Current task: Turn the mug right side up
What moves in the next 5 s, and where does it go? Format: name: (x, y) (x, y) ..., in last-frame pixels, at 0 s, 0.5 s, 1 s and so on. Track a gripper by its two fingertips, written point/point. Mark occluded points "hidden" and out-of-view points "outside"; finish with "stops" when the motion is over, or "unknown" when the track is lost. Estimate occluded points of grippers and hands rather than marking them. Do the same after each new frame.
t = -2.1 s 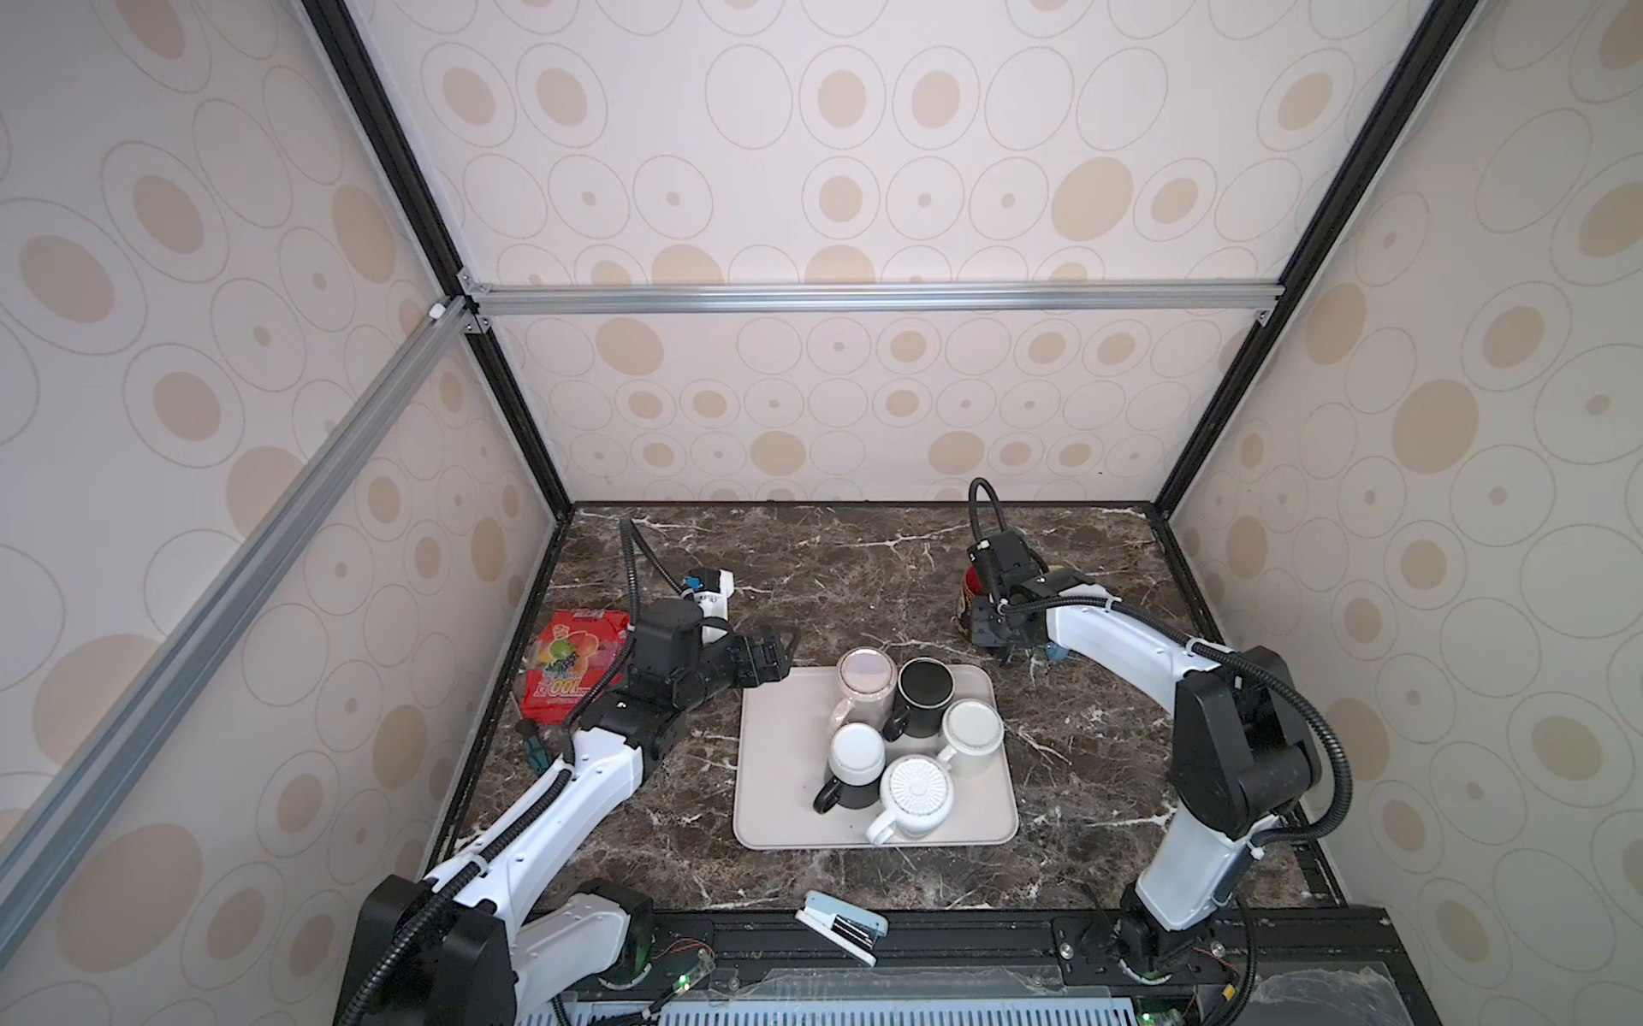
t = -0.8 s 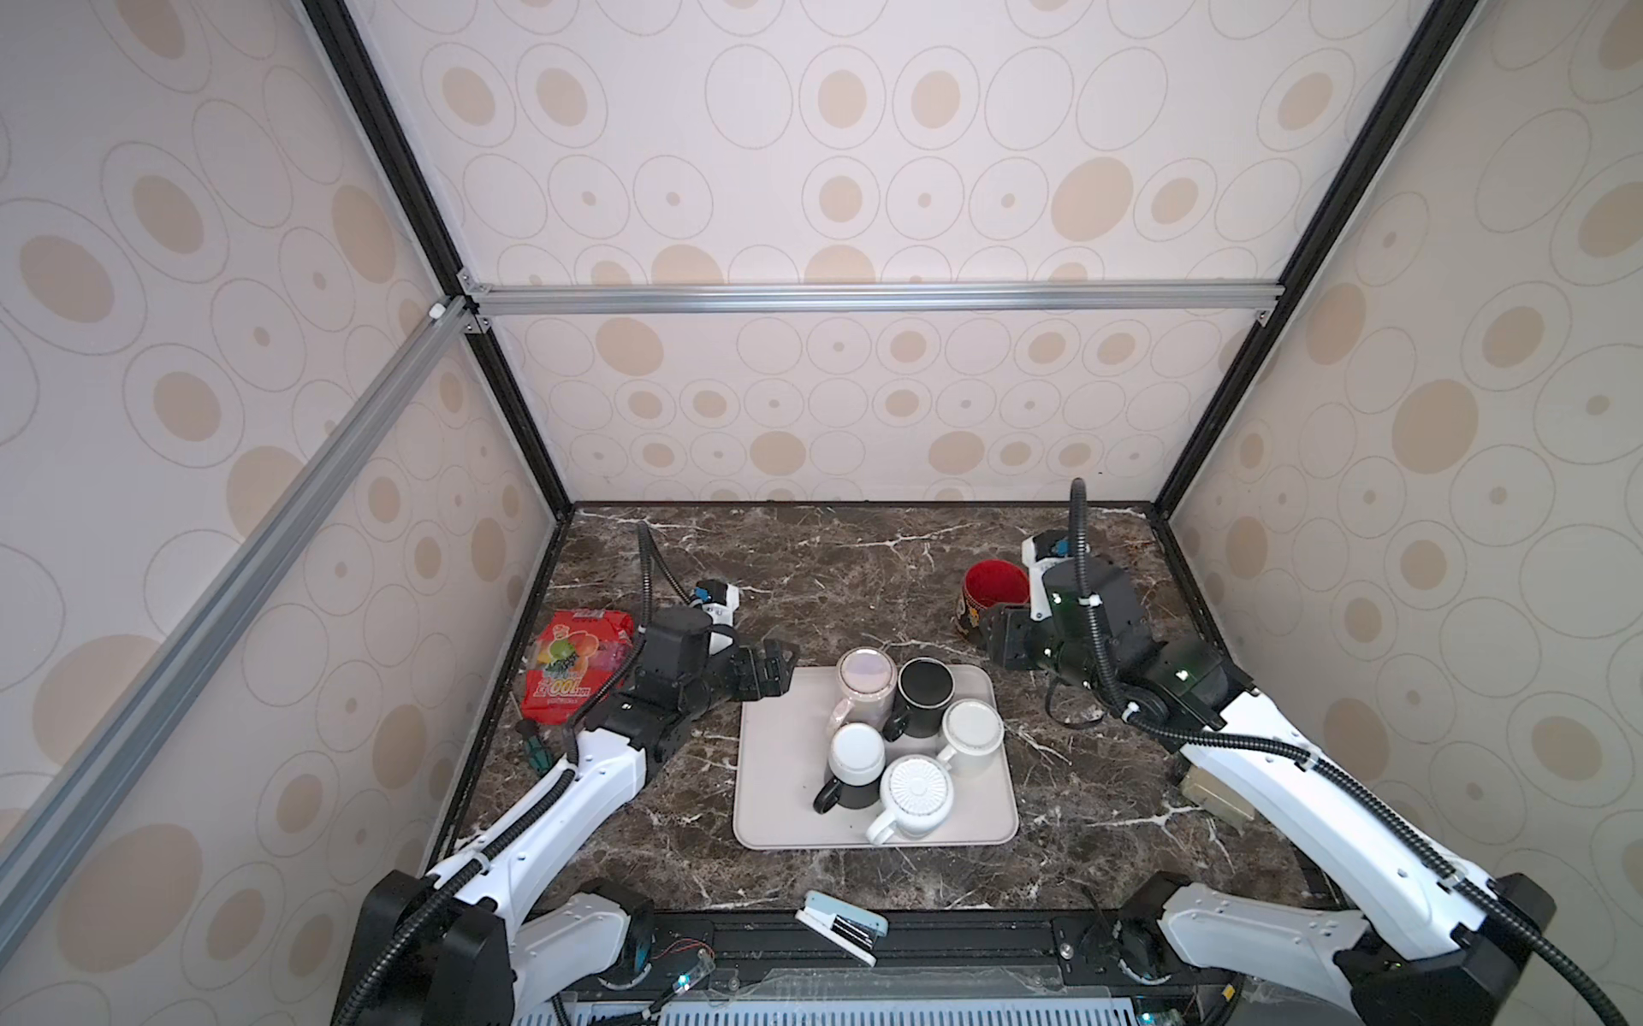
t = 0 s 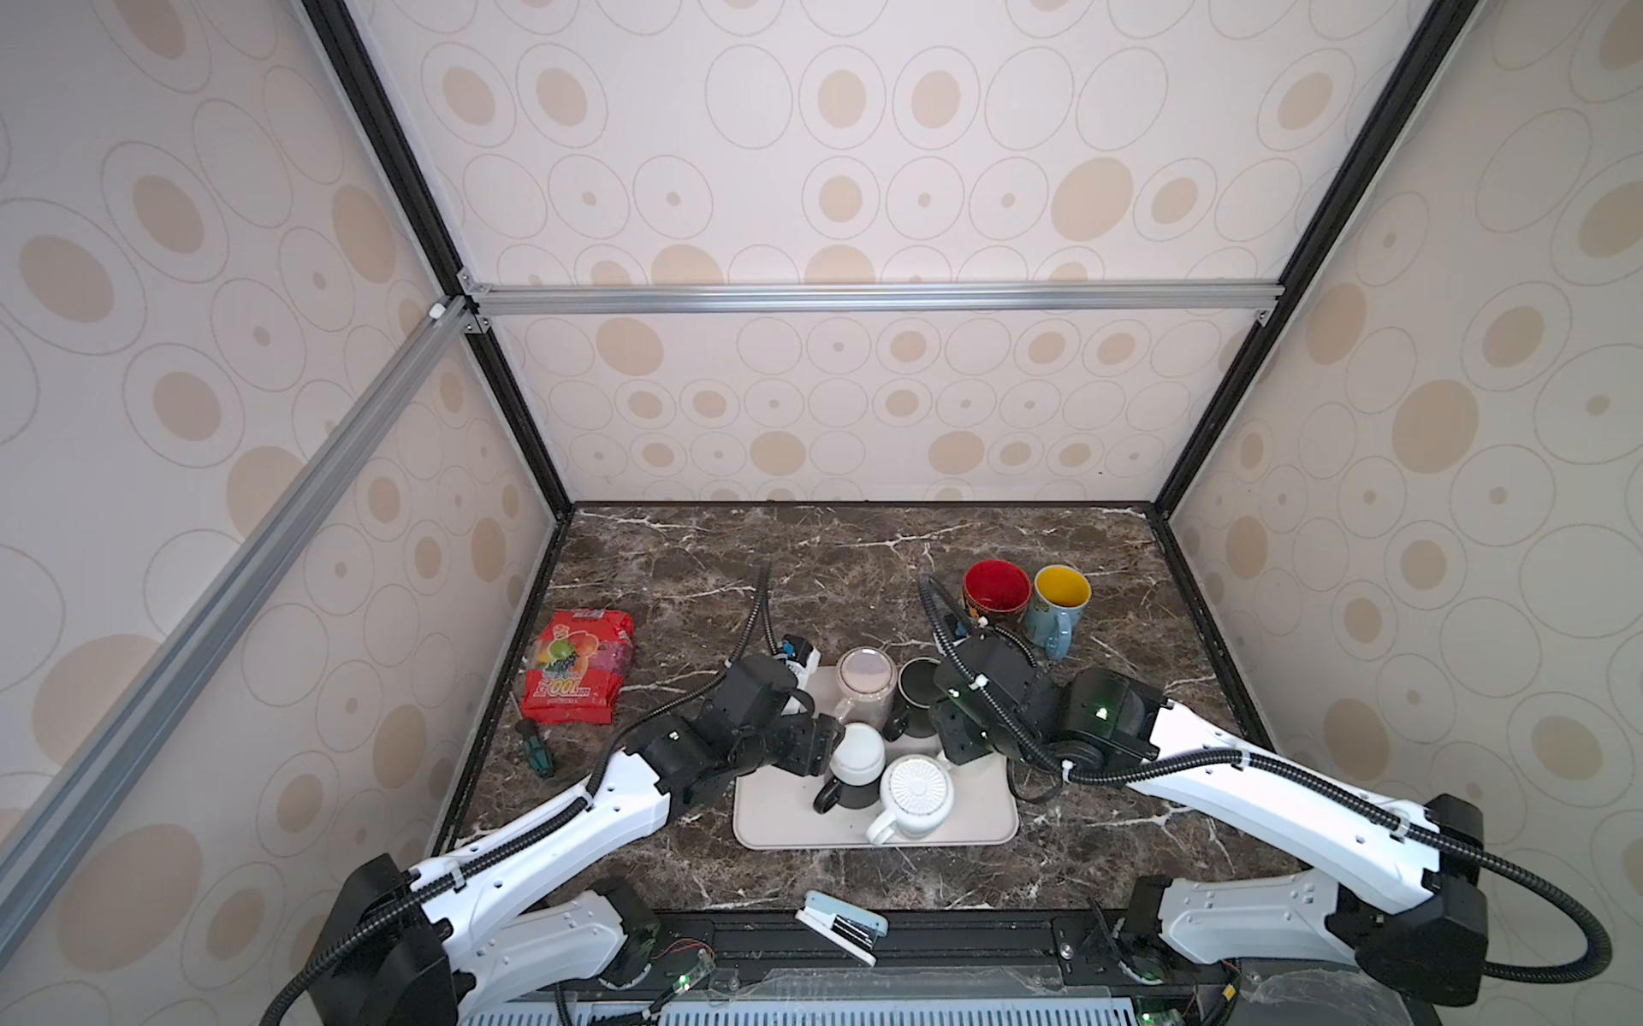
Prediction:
black and white mug: (855, 764) (855, 764) (855, 764) (855, 764) (855, 764) (854, 764) (853, 752) (861, 679) (886, 587) (903, 547) (904, 537)
left gripper: (842, 726)/(827, 764) (829, 767)/(844, 796) (818, 780)/(842, 805) (815, 784)/(840, 805) (818, 789)/(837, 803) (824, 794)/(834, 801) (825, 787)/(834, 795) (837, 723)/(845, 731) (883, 631)/(888, 639) (898, 595)/(901, 602) (903, 583)/(906, 591)
right gripper: (937, 736)/(947, 705) (946, 738)/(954, 708) (947, 744)/(955, 711) (945, 744)/(953, 713) (945, 748)/(952, 715) (946, 749)/(953, 716) (949, 746)/(954, 713) (949, 734)/(950, 702) (965, 721)/(954, 686) (965, 661)/(963, 627) (945, 630)/(939, 601)

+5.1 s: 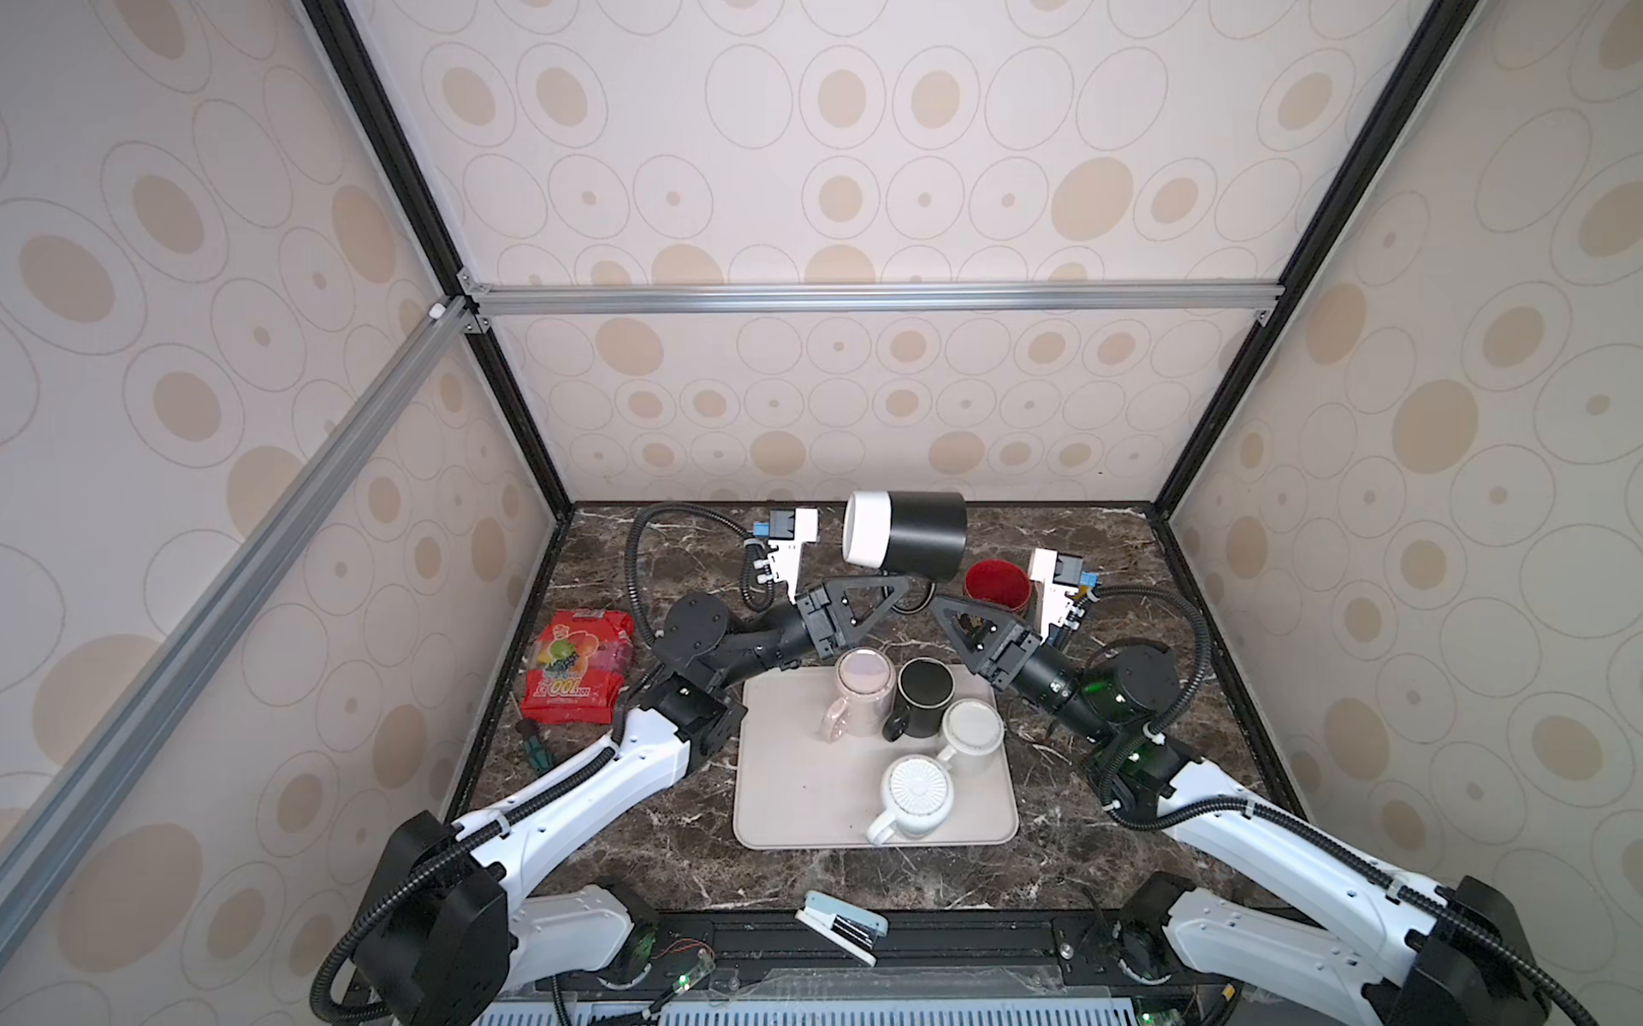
black and white mug: (904, 536) (906, 536) (904, 534) (900, 529) (911, 502) (920, 527) (926, 562) (931, 585) (934, 601) stops
left gripper: (904, 582)/(906, 590) (906, 585)/(909, 593) (904, 581)/(907, 590) (912, 588)/(908, 608) (832, 588)/(825, 625) (817, 615)/(807, 654) (821, 620)/(812, 659) (825, 626)/(816, 665) stops
right gripper: (940, 626)/(932, 598) (934, 610)/(924, 585) (922, 596)/(916, 578) (919, 582)/(914, 571) (921, 549)/(918, 539) (924, 567)/(931, 560) (921, 596)/(931, 593) (927, 615)/(937, 613) (933, 629)/(943, 626) stops

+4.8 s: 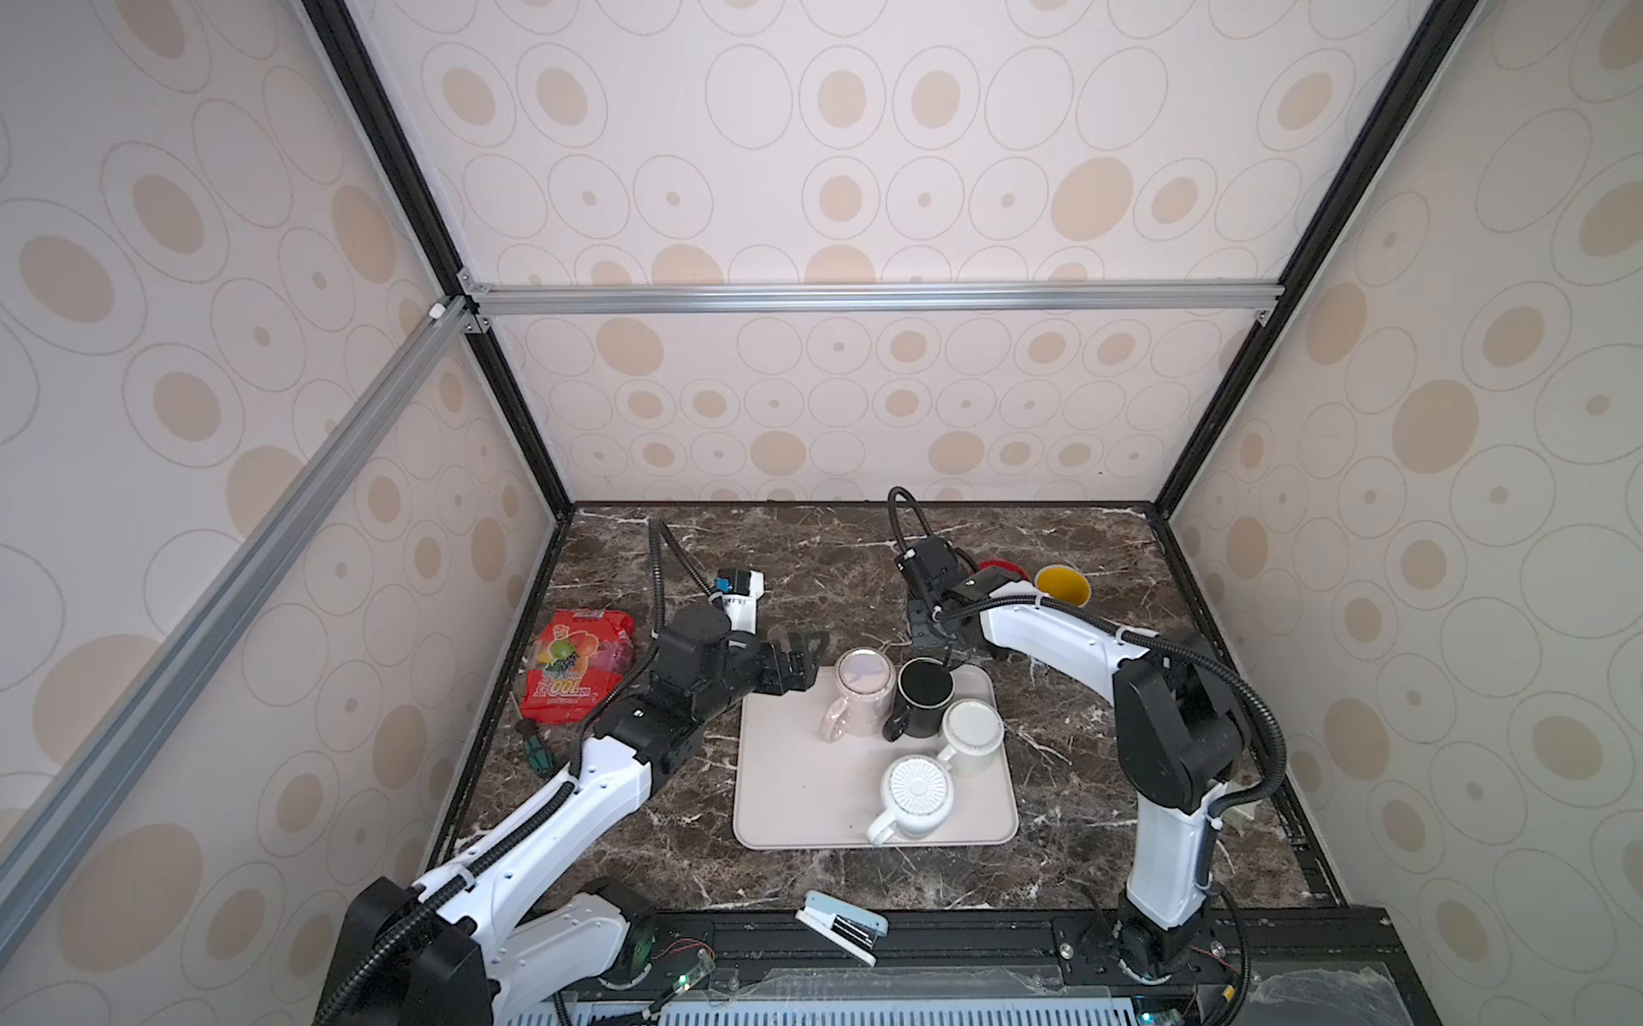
left gripper: (829, 634)/(819, 672) (826, 637)/(817, 675) (823, 643)/(815, 680) (831, 665)/(820, 701) (841, 686)/(825, 722) (835, 701)/(837, 731) (826, 708)/(848, 729) (825, 713)/(847, 727) (829, 718)/(842, 726) stops
right gripper: (929, 634)/(952, 631) (926, 634)/(952, 629) (923, 650)/(942, 632) (903, 710)/(914, 679) (920, 725)/(930, 694) (930, 731)/(940, 700) (932, 731)/(942, 700) (932, 734)/(942, 703) stops

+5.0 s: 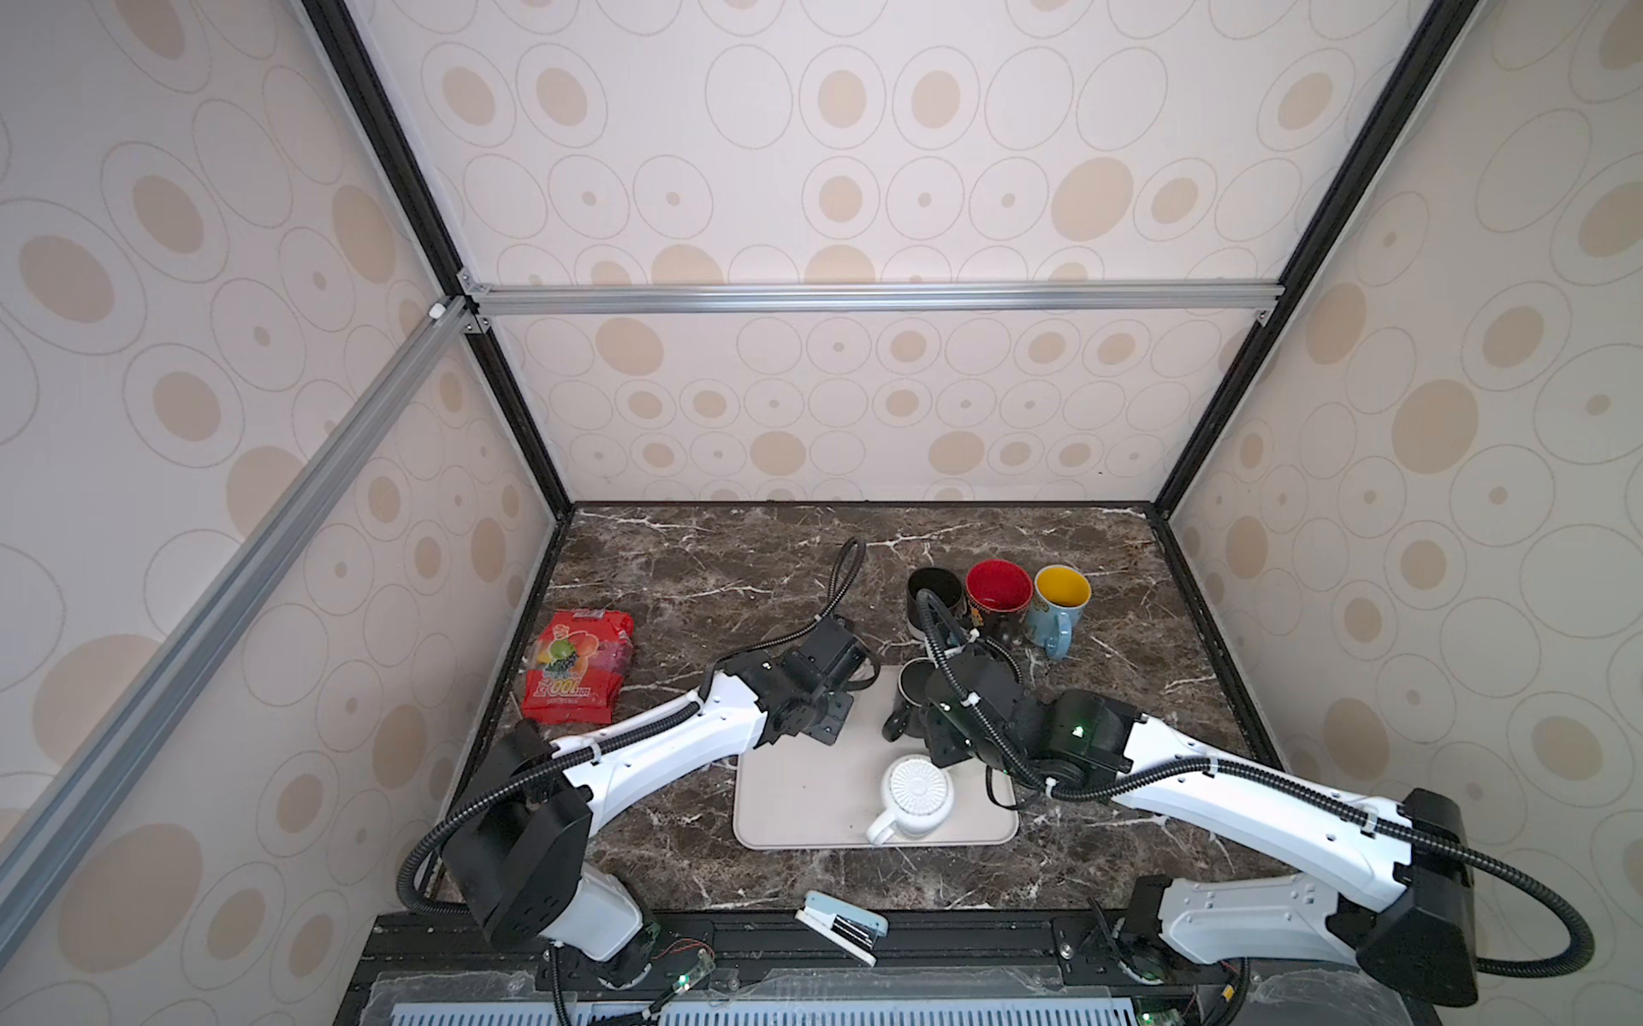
pale pink mug: (855, 677) (847, 646) (850, 605) (855, 590) (865, 580) (868, 555) (853, 541) (860, 549) (859, 549) (847, 541) (840, 535)
left gripper: (829, 711)/(837, 718) (829, 687)/(837, 695) (837, 646)/(842, 654) (847, 626)/(852, 634) (859, 616)/(864, 623) (855, 595)/(860, 603) (848, 580)/(853, 587) (853, 587)/(858, 595) (855, 588)/(860, 596) (847, 581)/(852, 589) (818, 588)/(827, 608)
right gripper: (929, 746)/(940, 716) (940, 746)/(947, 713) (940, 741)/(942, 705) (919, 718)/(919, 685) (907, 686)/(911, 656) (910, 653)/(909, 629) (885, 636)/(886, 615) (888, 623)/(887, 603) (878, 610)/(876, 592) (873, 591)/(873, 580) (867, 579)/(867, 569)

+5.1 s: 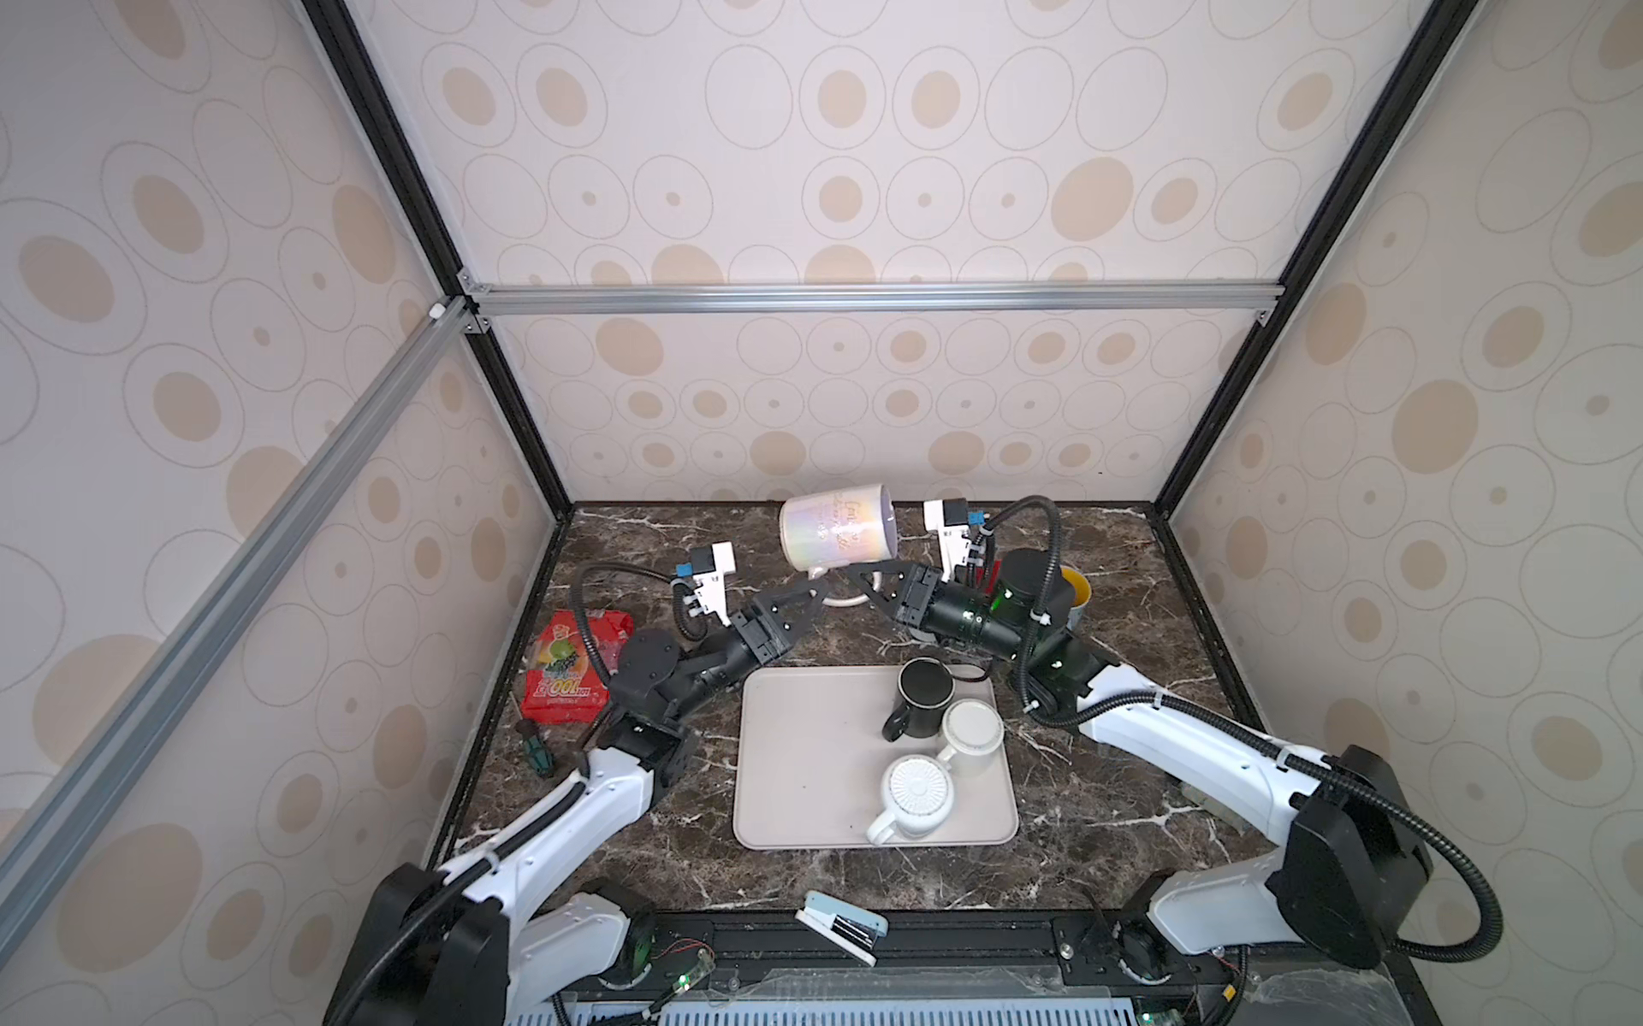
pale pink mug: (839, 534) (852, 530) (855, 560) (867, 576) (873, 592) stops
left gripper: (811, 590)/(821, 613) (781, 595)/(777, 641) (795, 609)/(787, 652) (804, 625)/(793, 664) (804, 634)/(793, 672) (804, 639)/(793, 675) (809, 639)/(798, 677) (809, 639)/(798, 677) (809, 643)/(798, 682) (816, 654)/(804, 693) (873, 744)/(849, 784)
right gripper: (865, 577)/(865, 567) (860, 571)/(866, 561) (862, 601)/(870, 594) (872, 618)/(882, 613) (878, 629)/(889, 624) (880, 634)/(891, 628) (878, 636)/(896, 631) (873, 639)/(901, 631) (874, 639)/(901, 630) (875, 639)/(901, 628) (918, 701)/(930, 672)

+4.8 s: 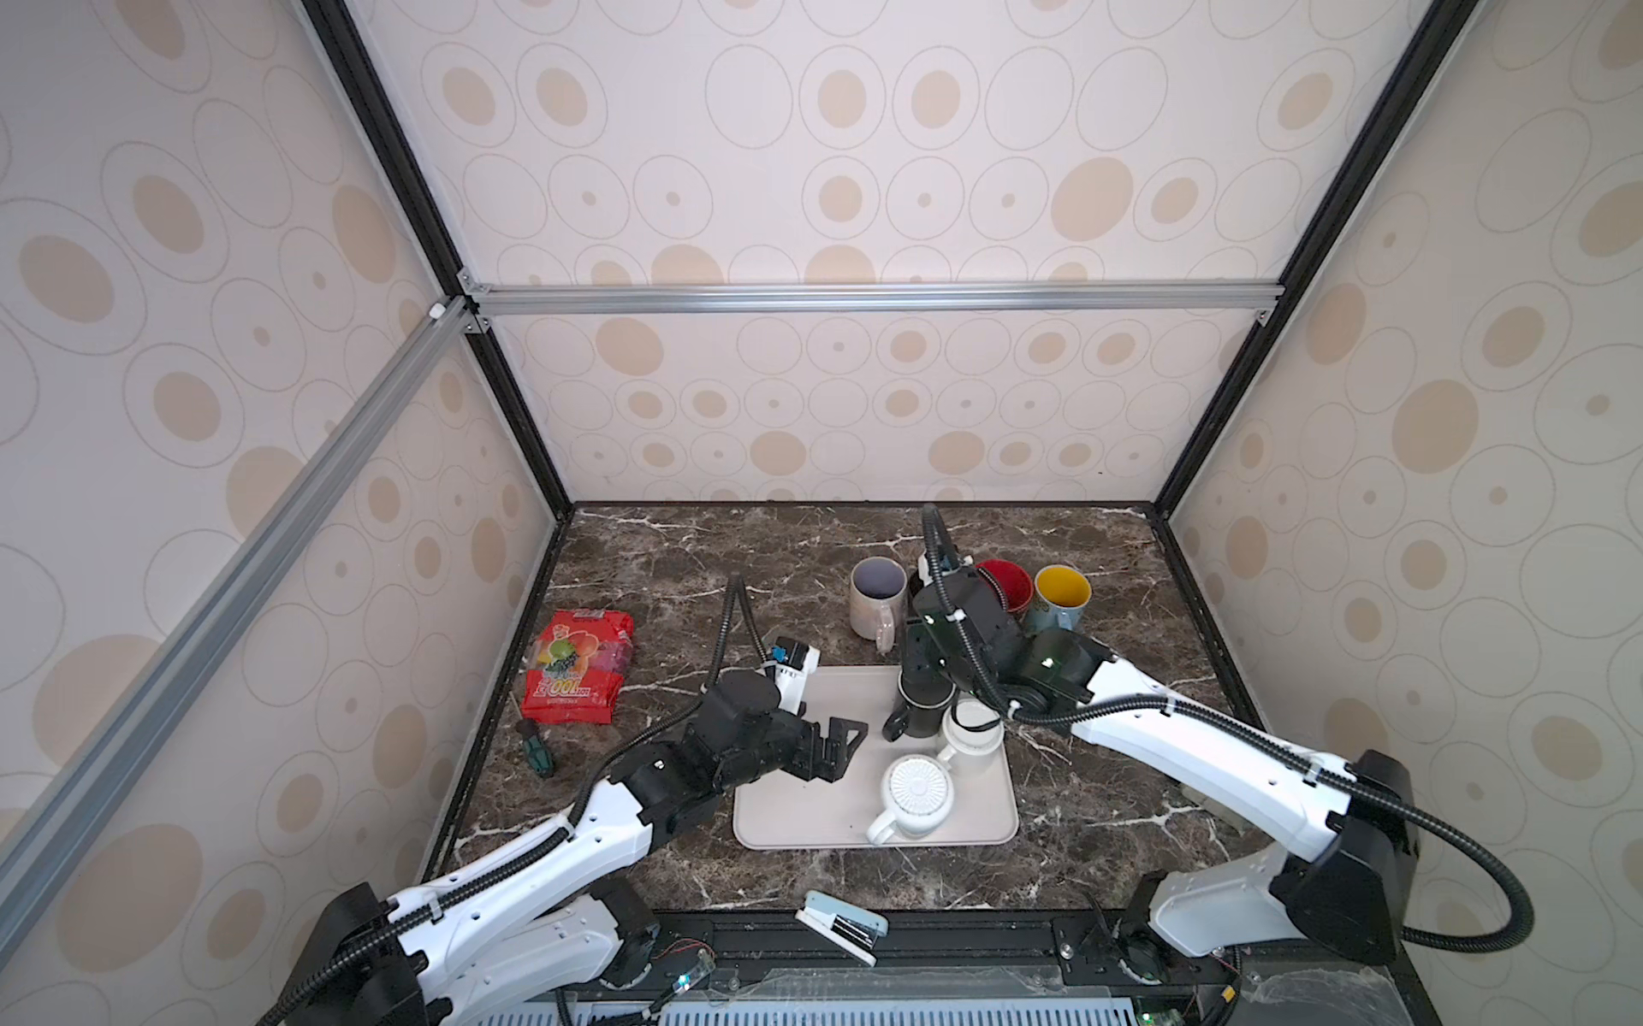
wide white mug: (914, 795) (914, 795) (914, 795) (914, 795) (914, 795) (914, 795) (911, 792) (904, 785) (891, 759) (878, 664) (898, 586)
left gripper: (868, 728)/(842, 769) (881, 767)/(860, 805) (888, 808)/(865, 839) (884, 811)/(875, 838) (880, 815)/(886, 837) (875, 818)/(896, 836) (878, 821)/(893, 833) (876, 820)/(886, 827) (867, 801)/(875, 809) (855, 713)/(862, 721) (889, 637)/(895, 645)
right gripper: (904, 690)/(919, 662) (940, 718)/(947, 687) (968, 734)/(973, 700) (974, 740)/(976, 706) (980, 747)/(980, 712) (986, 754)/(983, 718) (984, 754)/(982, 718) (983, 754)/(980, 718) (983, 752)/(978, 716) (979, 752)/(970, 718) (958, 725)/(953, 691)

